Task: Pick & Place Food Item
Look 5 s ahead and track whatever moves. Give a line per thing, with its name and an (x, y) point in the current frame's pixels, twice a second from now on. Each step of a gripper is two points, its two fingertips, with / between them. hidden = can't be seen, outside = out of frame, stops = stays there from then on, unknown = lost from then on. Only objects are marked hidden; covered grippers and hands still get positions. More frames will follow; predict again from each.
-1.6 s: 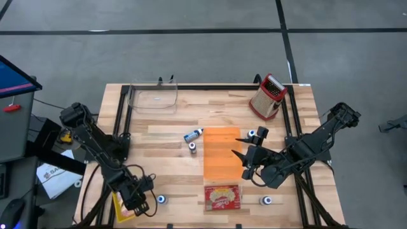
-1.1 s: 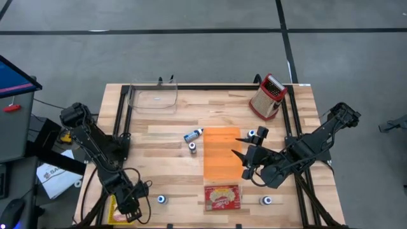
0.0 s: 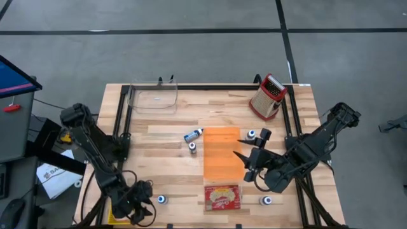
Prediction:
blue-labeled small bottle: (162, 199) (162, 199) (162, 199) (162, 199) (162, 198) (167, 177) (186, 129) (182, 105) (179, 94) (175, 90) (165, 87)
robot's left gripper: (152, 204)/(152, 214) (153, 197)/(154, 213) (160, 191)/(160, 206) (163, 192)/(164, 205) (165, 195)/(165, 201) (170, 173)/(172, 179) (186, 126)/(189, 131) (174, 86)/(178, 89) (190, 99)/(192, 102) (175, 85)/(179, 88) (165, 84)/(170, 85)
robot's right gripper: (233, 150)/(237, 140) (233, 149)/(237, 139) (233, 149)/(237, 139) (234, 149)/(238, 140) (234, 149)/(238, 139) (235, 149)/(239, 139) (238, 147)/(242, 138) (241, 149)/(246, 140) (241, 154)/(245, 145) (236, 157)/(240, 148) (236, 157)/(239, 148)

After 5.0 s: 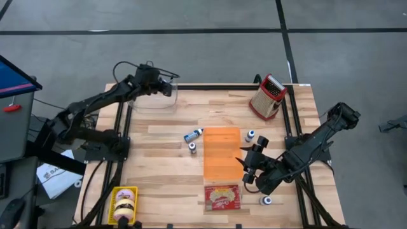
robot's left gripper: (165, 84)/(170, 85) (168, 87)/(172, 88) (166, 87)/(171, 88) (166, 90)/(171, 91) (163, 85)/(169, 87) (171, 126)/(171, 132) (182, 141)/(182, 152) (190, 140)/(191, 150) (191, 141)/(192, 150) stops

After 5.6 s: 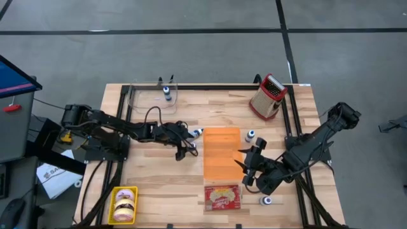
robot's left gripper: (194, 138)/(195, 149) (192, 130)/(192, 143) (194, 128)/(193, 143) (194, 127)/(193, 143) (194, 128)/(193, 143) (194, 128)/(193, 143) stops
robot's right gripper: (234, 160)/(238, 151) (247, 145)/(252, 138) (254, 138)/(261, 131) (252, 135)/(258, 127) (252, 135)/(257, 127) (250, 135)/(255, 127) (250, 137)/(255, 129) (250, 138)/(256, 132) (250, 135)/(255, 129) (247, 132)/(252, 126) (245, 136)/(246, 134)

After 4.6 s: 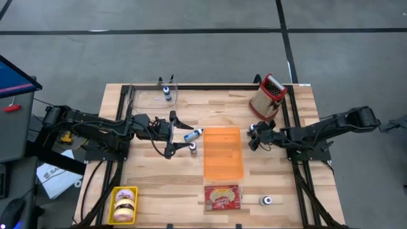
blue-labeled small bottle: (251, 130) (247, 139) (244, 153) (234, 157) (226, 159) (224, 156) (223, 155) (224, 155) (225, 146) (218, 115) (186, 96)
robot's left gripper: (194, 130)/(193, 144) (194, 132)/(192, 146) (209, 137)/(207, 151) (226, 146)/(223, 159) (229, 149)/(225, 162) (230, 148)/(226, 162) (229, 152)/(227, 158) (229, 150)/(227, 155) (227, 137)/(227, 142) (219, 113)/(221, 118) (187, 92)/(190, 96)
robot's right gripper: (247, 131)/(252, 127) (243, 141)/(244, 139) (240, 155)/(240, 152) (228, 164)/(229, 160) (222, 161)/(222, 157) (219, 159)/(219, 154) (219, 159)/(219, 155) (219, 161)/(219, 154) (223, 158)/(225, 147) (228, 164)/(230, 153) (238, 173)/(241, 163)

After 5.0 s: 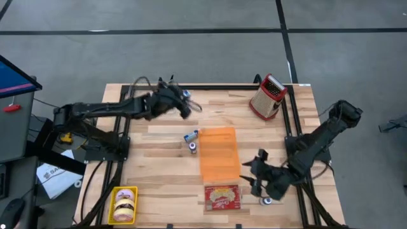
blue-labeled small bottle: (186, 96) (166, 90) (165, 94) (165, 97) (166, 99) (167, 99) stops
robot's left gripper: (187, 92)/(190, 96) (166, 86)/(169, 88) (158, 90)/(162, 91) (162, 93)/(166, 94) (164, 95)/(168, 96) (162, 95)/(169, 97) (164, 89)/(173, 93) (180, 112)/(182, 122) (181, 124)/(182, 133) (174, 122)/(177, 130) (180, 126)/(183, 135)
robot's right gripper: (238, 173)/(241, 163) (245, 178)/(247, 168) (245, 176)/(247, 167) (244, 174)/(247, 165) (244, 174)/(247, 165) (244, 174)/(247, 165) (244, 172)/(247, 163) (246, 170)/(248, 161) (241, 169)/(244, 160) (236, 163)/(239, 155) (236, 167)/(238, 158)

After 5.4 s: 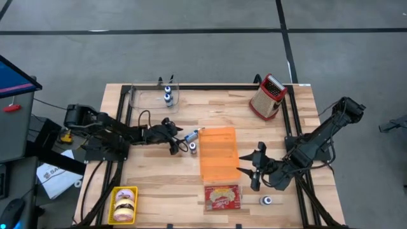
blue-labeled small bottle: (193, 135) (193, 135) (192, 132) (187, 137) (176, 153) (171, 162) stops
robot's left gripper: (183, 130)/(186, 139) (185, 132)/(188, 141) (187, 131)/(190, 139) (180, 133)/(182, 137) (168, 150)/(169, 156) (166, 149)/(167, 159) (178, 156)/(178, 163) (183, 156)/(182, 164) stops
robot's right gripper: (237, 168)/(239, 158) (237, 168)/(239, 158) (237, 168)/(239, 159) (239, 172)/(240, 163) (240, 175)/(241, 165) (240, 175)/(241, 165) (240, 175)/(241, 165) (243, 179)/(243, 170) stops

